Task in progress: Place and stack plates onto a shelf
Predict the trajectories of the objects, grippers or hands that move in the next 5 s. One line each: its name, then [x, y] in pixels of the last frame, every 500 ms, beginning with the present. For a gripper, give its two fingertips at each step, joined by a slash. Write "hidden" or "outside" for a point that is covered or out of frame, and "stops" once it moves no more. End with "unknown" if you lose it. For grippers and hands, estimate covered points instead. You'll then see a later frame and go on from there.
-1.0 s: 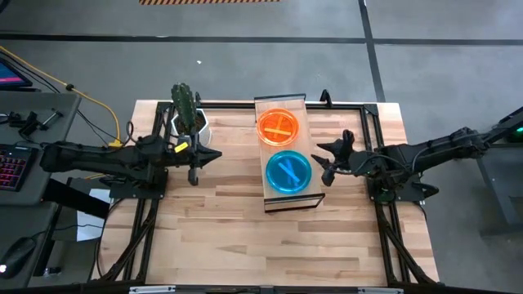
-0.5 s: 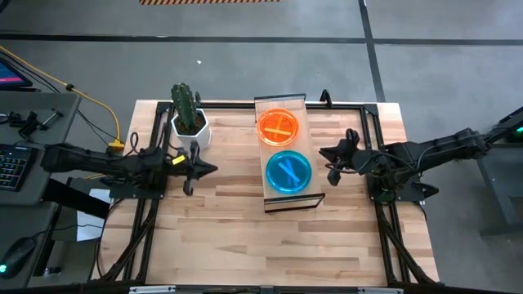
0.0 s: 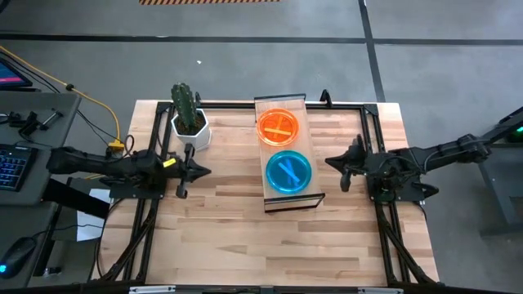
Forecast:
robot's left gripper: [211, 172]/[211, 172] [212, 167]/[212, 167] [212, 168]/[212, 168] [212, 168]/[212, 168] [209, 166]/[209, 166] [200, 161]/[200, 161] [202, 162]/[202, 162] [206, 166]/[206, 166] stops
robot's right gripper: [325, 160]/[325, 160] [326, 170]/[326, 170] [326, 177]/[326, 177] [328, 170]/[328, 170] [328, 171]/[328, 171] stops

